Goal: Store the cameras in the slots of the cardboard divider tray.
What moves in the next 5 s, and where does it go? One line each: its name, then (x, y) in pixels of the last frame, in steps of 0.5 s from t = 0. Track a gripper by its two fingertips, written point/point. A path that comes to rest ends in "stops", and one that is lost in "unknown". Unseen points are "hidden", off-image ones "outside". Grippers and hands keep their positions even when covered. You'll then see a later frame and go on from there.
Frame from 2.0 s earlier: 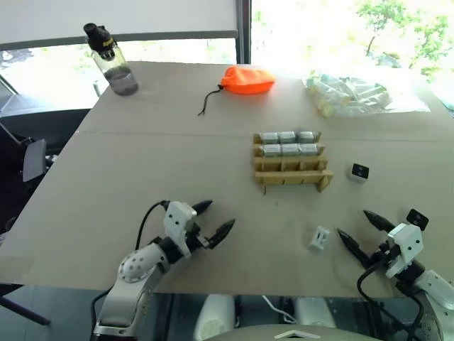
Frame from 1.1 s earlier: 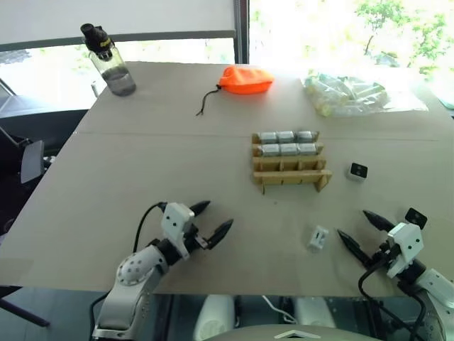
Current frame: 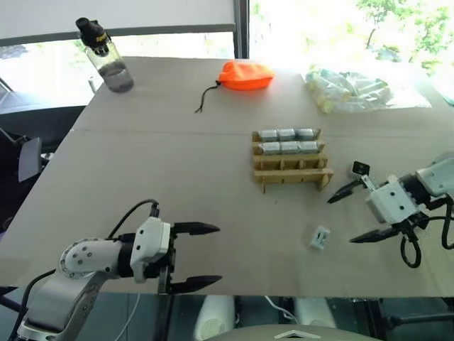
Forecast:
small silver camera: (320, 238) (320, 238) (300, 217) (279, 196) (272, 151) (279, 161) (280, 165) stops
left gripper: (220, 229)/(222, 277) (224, 227)/(228, 274) (222, 222)/(227, 267) (219, 217)/(226, 261) (201, 190)/(211, 225) (199, 183)/(213, 214) (201, 179)/(216, 209) (213, 174)/(227, 204) (232, 171)/(244, 204) (245, 173)/(253, 207) (242, 188)/(248, 227)
right gripper: (350, 241)/(328, 202) (340, 243)/(306, 219) (314, 222)/(294, 204) (288, 200)/(282, 189) (277, 156)/(275, 146) (283, 166)/(281, 156) (287, 174)/(283, 156) (316, 176)/(319, 151) (367, 188)/(383, 164) (404, 228)/(423, 206) (395, 226)/(409, 203)

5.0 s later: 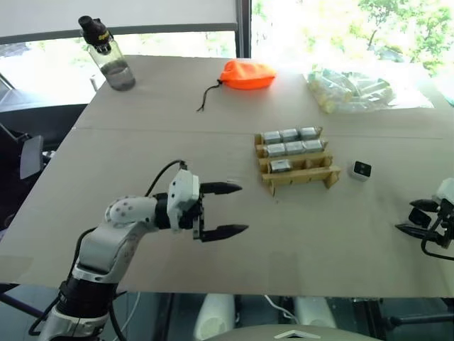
small black-faced silver camera: (416, 220) (414, 220) (377, 202) (308, 181) (302, 179) (296, 177) (292, 173) (288, 154) (302, 153) (304, 157) (303, 158)
left gripper: (242, 188)/(248, 227) (245, 195)/(247, 239) (252, 181)/(261, 214) (283, 160)/(296, 186) (288, 165)/(296, 184) (293, 170)/(295, 182) (295, 169)/(294, 177) (290, 149)/(291, 159) (303, 147)/(304, 158) (306, 152)/(305, 163) (305, 153)/(303, 165)
right gripper: (395, 226)/(409, 203) (404, 228)/(414, 212) (371, 212)/(377, 191) (309, 191)/(309, 169) (302, 189)/(303, 168) (296, 187)/(296, 167) (300, 192)/(295, 166) (333, 212)/(345, 175) (326, 239)/(347, 213) (332, 229)/(358, 204) (336, 221)/(365, 198)

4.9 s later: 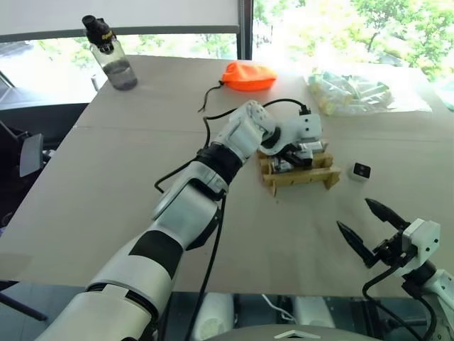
small black-faced silver camera: (359, 172) (359, 172) (359, 172) (359, 172) (359, 172) (359, 172) (355, 172) (345, 173) (336, 173) (319, 172) (310, 173)
left gripper: (305, 153)/(304, 165) (304, 153)/(302, 165) (302, 160)/(300, 171) (296, 157)/(299, 175) (283, 152)/(293, 176) (266, 149)/(281, 176) (268, 156)/(279, 187) (284, 153)/(288, 182) (300, 149)/(298, 178) (306, 156)/(303, 175) (310, 163)/(307, 174)
right gripper: (336, 221)/(365, 198) (335, 220)/(364, 198) (336, 220)/(366, 199) (338, 218)/(368, 197) (345, 193)/(377, 182) (344, 175)/(375, 172) (344, 175)/(363, 171) (342, 180)/(352, 168) (340, 185)/(340, 165) (326, 180)/(321, 165) (317, 180)/(310, 166)

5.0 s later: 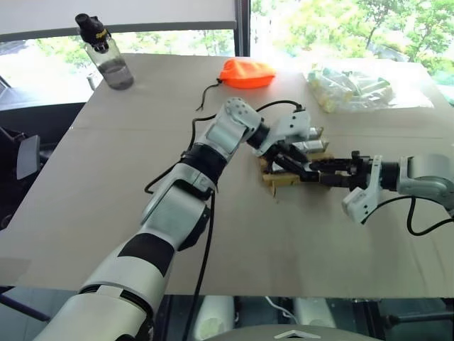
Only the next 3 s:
small black-faced silver camera: (310, 173) (316, 165) (321, 157) (324, 159) (322, 162) stops
left gripper: (310, 163)/(307, 174) (315, 156)/(313, 167) (321, 150)/(320, 160) (325, 151)/(323, 163) (325, 151)/(325, 173) (306, 139)/(311, 162) (243, 134)/(258, 161)
right gripper: (317, 180)/(310, 166) (325, 185)/(334, 170) (333, 190)/(357, 173) (335, 198)/(366, 183) (326, 199)/(357, 184) (324, 205)/(354, 188) (334, 216)/(360, 194)

